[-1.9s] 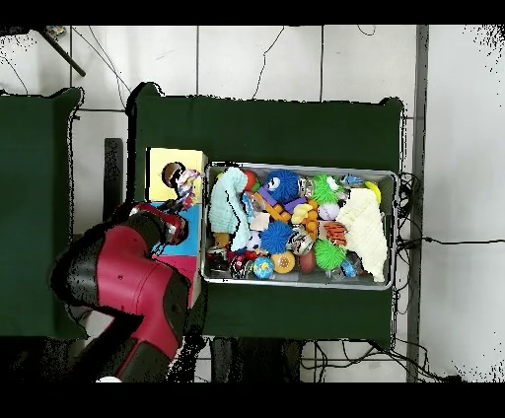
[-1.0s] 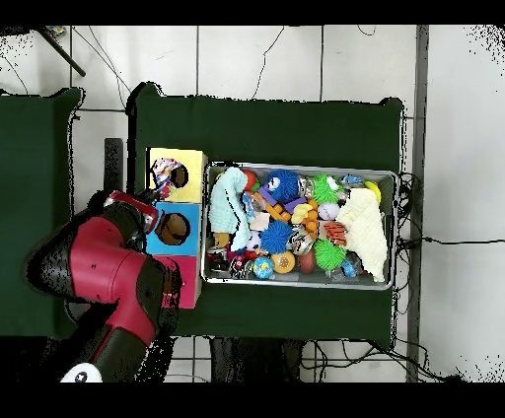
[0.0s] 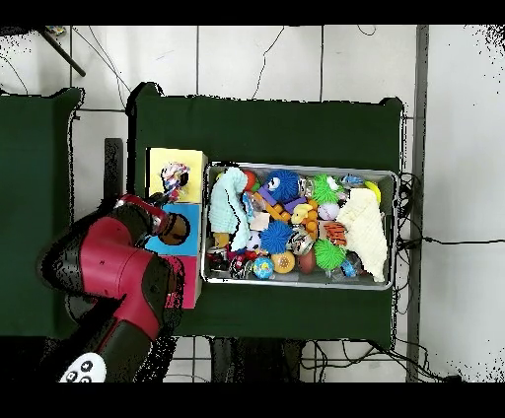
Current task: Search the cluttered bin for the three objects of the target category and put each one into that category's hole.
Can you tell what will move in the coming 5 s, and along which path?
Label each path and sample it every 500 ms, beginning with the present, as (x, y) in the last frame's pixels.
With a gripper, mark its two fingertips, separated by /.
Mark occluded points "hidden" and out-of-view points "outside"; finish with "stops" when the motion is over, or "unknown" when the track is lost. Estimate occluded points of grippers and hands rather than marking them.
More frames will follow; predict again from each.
crumpled colorful paper: (175, 180) (177, 181) (176, 186) (175, 190) (174, 190) (175, 184) (174, 178) stops
gripper: (167, 196)/(167, 196) (172, 199)/(172, 199) (176, 204)/(176, 204) (177, 203)/(177, 203) (177, 203)/(177, 203) (174, 200)/(174, 200) (166, 193)/(166, 193) (165, 192)/(165, 192) (165, 191)/(165, 191) (158, 188)/(173, 194) (159, 187)/(174, 194)

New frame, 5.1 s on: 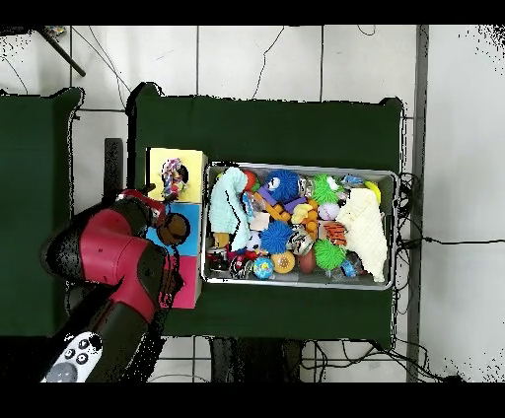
crumpled colorful paper: (174, 178) (172, 176) (173, 174) (173, 174) (172, 174) (172, 175) (172, 176) (170, 176) (168, 174) (167, 173) (166, 169)
gripper: (160, 187)/(175, 193) (166, 182)/(177, 187) (172, 181)/(172, 181) (175, 181)/(175, 181) (178, 183)/(178, 183) (181, 186)/(181, 186) (183, 188)/(183, 188) (179, 190)/(179, 190) (174, 189)/(174, 189) (173, 187)/(173, 187) (173, 184)/(173, 184)

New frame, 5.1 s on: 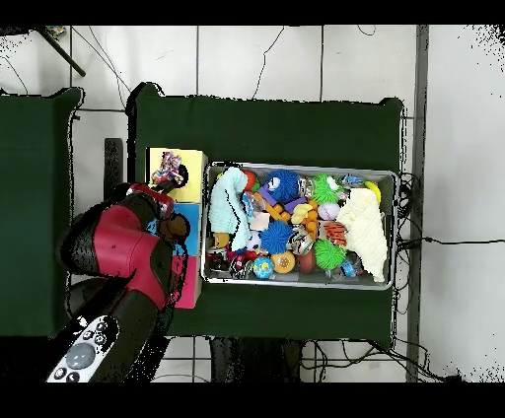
crumpled colorful paper: (166, 168) (169, 155) (166, 127) (163, 119) stops
gripper: (173, 183)/(173, 183) (178, 175)/(178, 175) (184, 169)/(184, 169) (181, 180)/(181, 180) (183, 191)/(183, 191) (177, 198)/(177, 198) (173, 201)/(173, 201) (174, 205)/(174, 205) (175, 209)/(175, 209) (174, 211)/(174, 211) (166, 214)/(166, 214)

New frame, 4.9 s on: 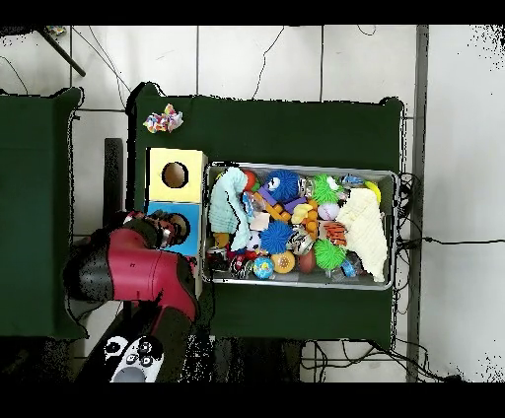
gripper: (167, 213)/(167, 213) (165, 214)/(165, 214) (159, 213)/(172, 217) (158, 213)/(174, 218) (156, 213)/(172, 218) (157, 216)/(174, 222) (168, 218)/(187, 225) (179, 217)/(198, 223) (194, 222)/(213, 228) (219, 234)/(237, 241) (238, 240)/(256, 247)

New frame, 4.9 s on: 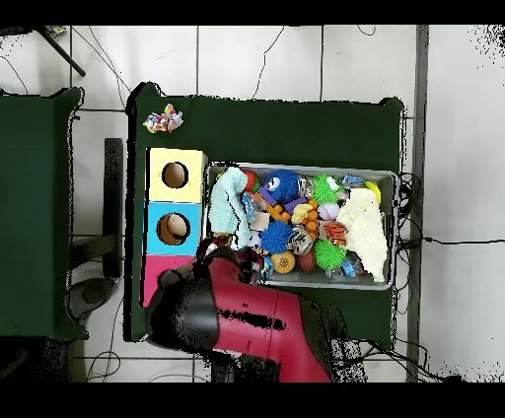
gripper: (237, 240)/(255, 247) (257, 243)/(274, 251) (261, 243)/(278, 250) (264, 237)/(280, 243) (263, 237)/(280, 242) (262, 240)/(278, 244) (262, 239)/(278, 243) stops

